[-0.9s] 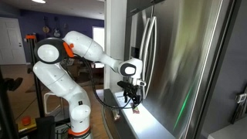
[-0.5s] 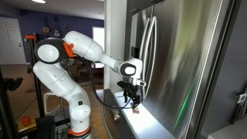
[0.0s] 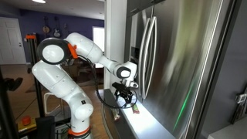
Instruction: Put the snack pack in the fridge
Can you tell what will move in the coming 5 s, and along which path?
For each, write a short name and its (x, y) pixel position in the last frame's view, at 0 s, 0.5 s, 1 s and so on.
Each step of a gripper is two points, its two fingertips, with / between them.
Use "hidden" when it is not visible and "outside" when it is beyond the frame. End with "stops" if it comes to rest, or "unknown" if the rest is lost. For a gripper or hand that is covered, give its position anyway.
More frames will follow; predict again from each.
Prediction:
brown snack pack: (116, 114) (116, 114) (116, 114) (116, 114) (116, 113) (118, 113) (121, 111) (127, 108) (132, 108) (137, 121) (140, 128)
black robot gripper: (116, 101)/(126, 106) (110, 101)/(122, 106) (110, 101)/(122, 106) (112, 106)/(123, 108) (114, 109)/(123, 110) (116, 110)/(121, 111) (120, 109)/(123, 109) (126, 105)/(129, 105) (130, 104)/(133, 105) (130, 103)/(136, 102) (126, 97)/(135, 98)

